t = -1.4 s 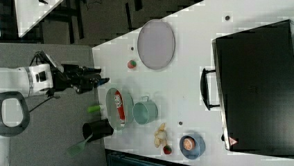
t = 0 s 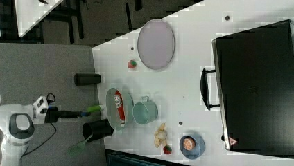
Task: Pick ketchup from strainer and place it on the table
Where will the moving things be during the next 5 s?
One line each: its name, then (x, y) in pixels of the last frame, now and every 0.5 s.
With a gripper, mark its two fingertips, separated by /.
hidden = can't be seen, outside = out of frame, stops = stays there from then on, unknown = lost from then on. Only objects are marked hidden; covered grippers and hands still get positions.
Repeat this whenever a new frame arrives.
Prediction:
red ketchup bottle: (119, 106) (119, 106) (119, 106) (119, 106) (119, 105) (108, 104) (88, 100) (108, 85) (141, 66) (157, 76) (165, 84)
black robot gripper: (90, 114)/(87, 113) (103, 112)/(99, 112) (117, 110)/(111, 110) (124, 109)/(118, 109) (123, 107)/(119, 108) (115, 108)/(110, 109) (96, 104)/(92, 105) (116, 91)/(112, 92) (149, 75)/(144, 76) (165, 84)/(160, 84) (170, 89)/(163, 88)

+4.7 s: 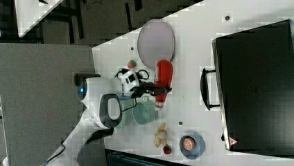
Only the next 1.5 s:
red ketchup bottle: (163, 83) (167, 85) (172, 88) (174, 90)
black robot gripper: (171, 89)/(166, 89) (169, 89)/(161, 87) (166, 89)/(155, 84) (164, 89)/(152, 82)

